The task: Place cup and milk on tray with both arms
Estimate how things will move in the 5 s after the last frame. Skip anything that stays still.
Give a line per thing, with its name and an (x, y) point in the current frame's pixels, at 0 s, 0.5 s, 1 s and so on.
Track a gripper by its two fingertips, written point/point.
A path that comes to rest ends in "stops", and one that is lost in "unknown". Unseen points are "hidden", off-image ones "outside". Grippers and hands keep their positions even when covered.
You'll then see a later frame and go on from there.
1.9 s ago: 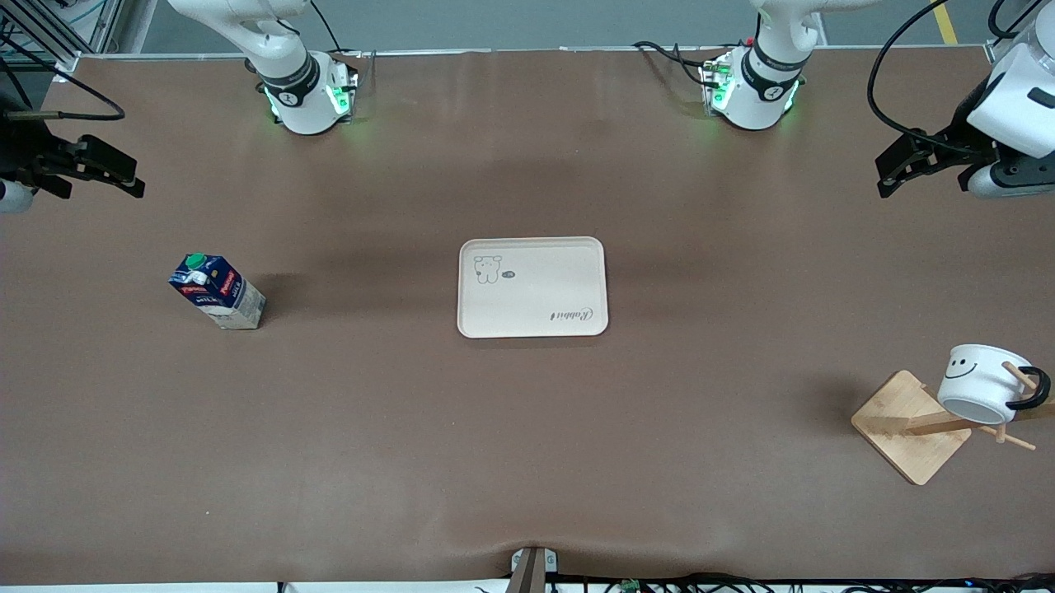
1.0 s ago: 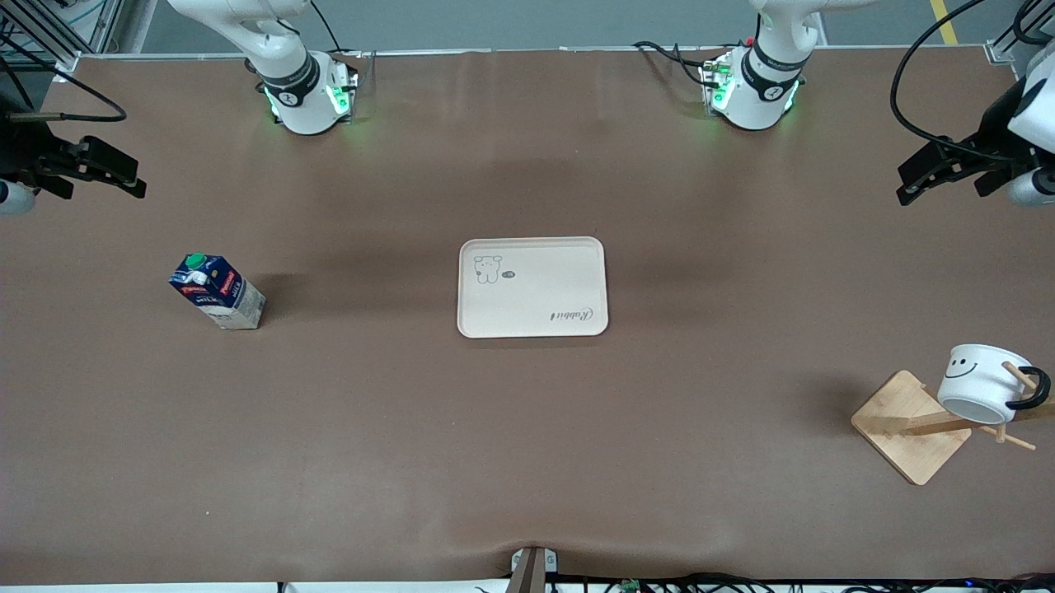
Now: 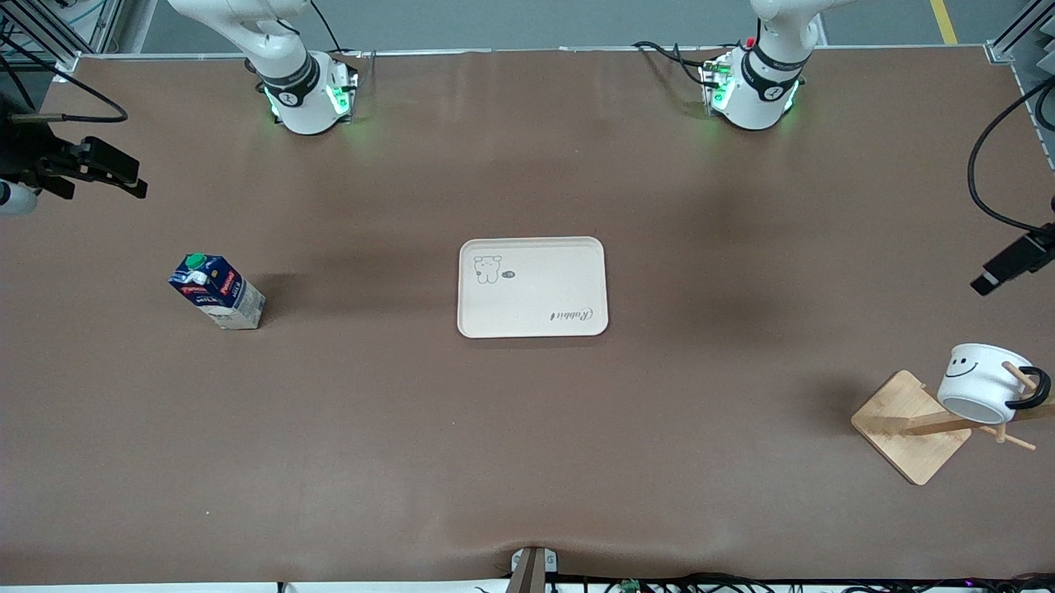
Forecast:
white smiley mug: (986, 384) (986, 384) (986, 384) (986, 385) (985, 386) (982, 381) (954, 366) (878, 332) (819, 306) hidden hidden
robot's left gripper: (980, 290)/(1023, 270) (985, 339)/(1013, 316) (963, 359)/(997, 340) (967, 370)/(1002, 353) (961, 381)/(978, 373) (956, 382)/(958, 380) (928, 367)/(931, 366) (861, 323)/(863, 322) (740, 288)/(743, 287) (645, 264)/(648, 263) (577, 250)/(579, 249)

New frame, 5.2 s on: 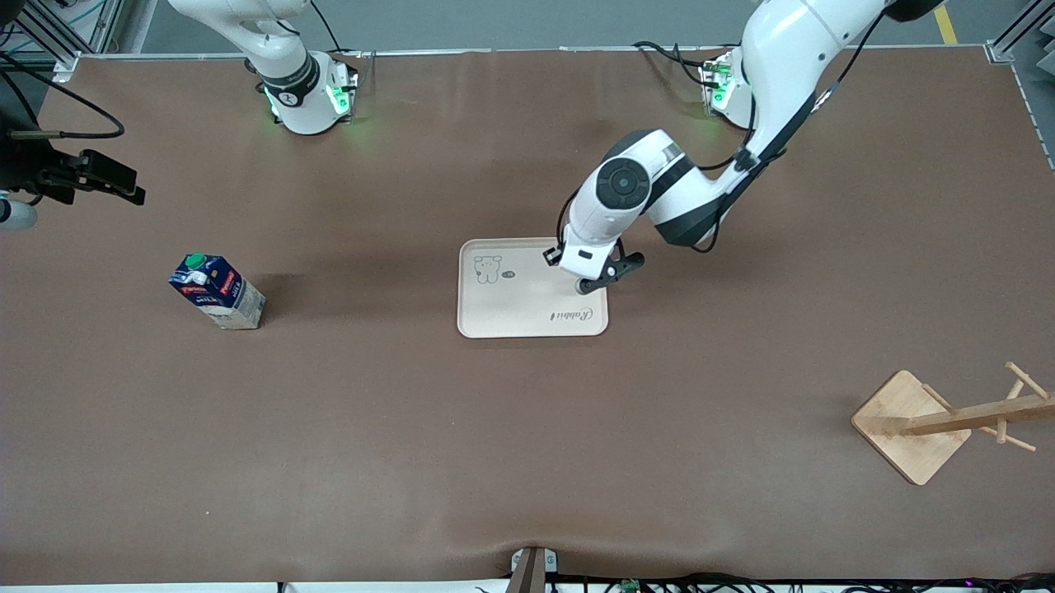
robot's left gripper: (566, 254)/(568, 253) (556, 261)/(558, 260) (548, 270)/(565, 260) (548, 282)/(588, 258) (640, 293)/(688, 264) (761, 294)/(819, 271) (845, 275)/(913, 258) (877, 241)/(952, 225) (912, 196)/(990, 188) (910, 175)/(986, 169) (905, 183)/(980, 177)
robot's right gripper: (75, 198)/(141, 198) (77, 198)/(142, 198) (81, 201)/(146, 202) (81, 200)/(146, 200) (85, 202)/(149, 202) (144, 211)/(206, 205) (201, 211)/(260, 211) (152, 265)/(210, 272) (155, 293)/(210, 296) (151, 278)/(204, 281) (174, 281)/(218, 283)

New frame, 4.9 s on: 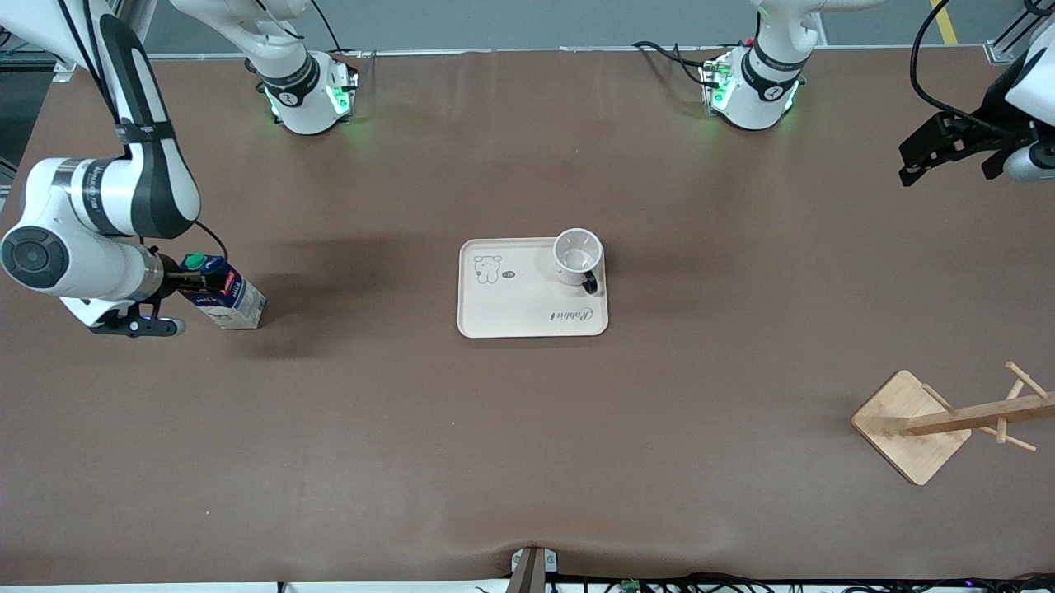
blue and white milk carton: (218, 292) (227, 275) (252, 251) (315, 235) (391, 221) (463, 238) (491, 254) (485, 265) stops
robot's right gripper: (165, 281)/(216, 283) (188, 265)/(225, 266) (210, 242)/(245, 240) (264, 224)/(300, 224) (355, 205)/(391, 205) (436, 219)/(470, 222) (468, 235)/(499, 239) (464, 247)/(494, 252) (460, 253)/(501, 260) stops

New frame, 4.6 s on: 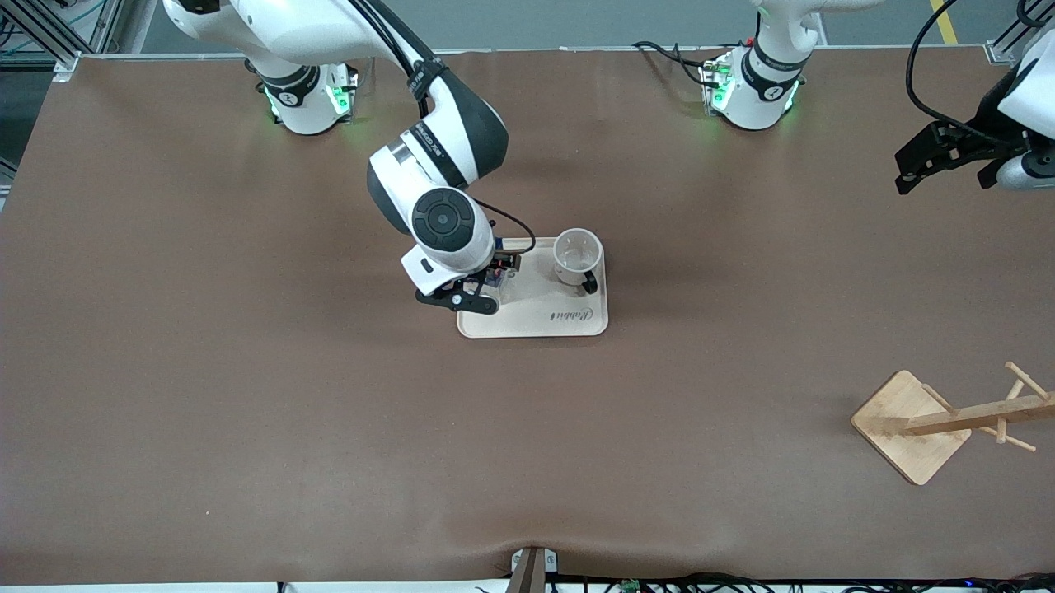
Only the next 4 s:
robot's right gripper: (454, 256)/(502, 264) (452, 252)/(500, 260) (434, 248)/(486, 258) (356, 240)/(413, 256) (226, 222)/(288, 234) (109, 200)/(180, 201) (14, 192)/(90, 189) (29, 180)/(98, 184) (46, 177)/(115, 180)

